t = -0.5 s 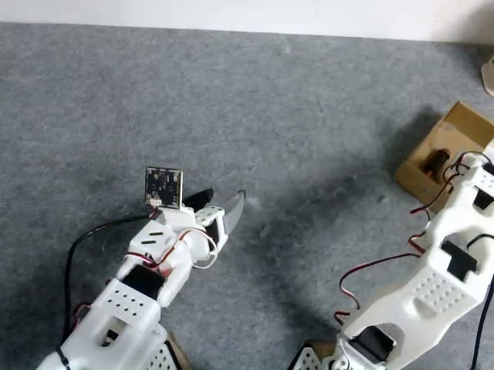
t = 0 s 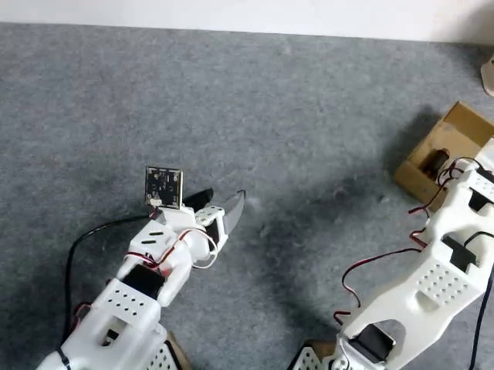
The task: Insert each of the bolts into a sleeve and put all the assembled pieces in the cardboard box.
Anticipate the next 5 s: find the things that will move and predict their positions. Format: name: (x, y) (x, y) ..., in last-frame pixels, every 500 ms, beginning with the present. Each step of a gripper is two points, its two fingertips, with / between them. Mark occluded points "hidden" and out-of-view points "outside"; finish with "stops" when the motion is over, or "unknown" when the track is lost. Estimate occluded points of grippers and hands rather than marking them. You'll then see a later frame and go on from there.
left gripper: (211, 190)/(244, 191) (211, 190)/(244, 191) (211, 190)/(244, 191) (206, 186)/(229, 187) (199, 181)/(211, 183) (189, 177)/(192, 179) (168, 181)/(171, 182) (143, 200)/(146, 201) (135, 216)/(138, 218) (126, 235)/(130, 236) (123, 243)/(126, 244)
right gripper: (458, 190)/(475, 196) (449, 181)/(466, 187) (439, 171)/(457, 179) (417, 180)/(435, 185) (392, 192)/(411, 195) (370, 206)/(388, 208) (362, 224)/(378, 226) (358, 237)/(374, 240) (349, 245)/(367, 251) (341, 244)/(363, 255) (342, 249)/(362, 257)

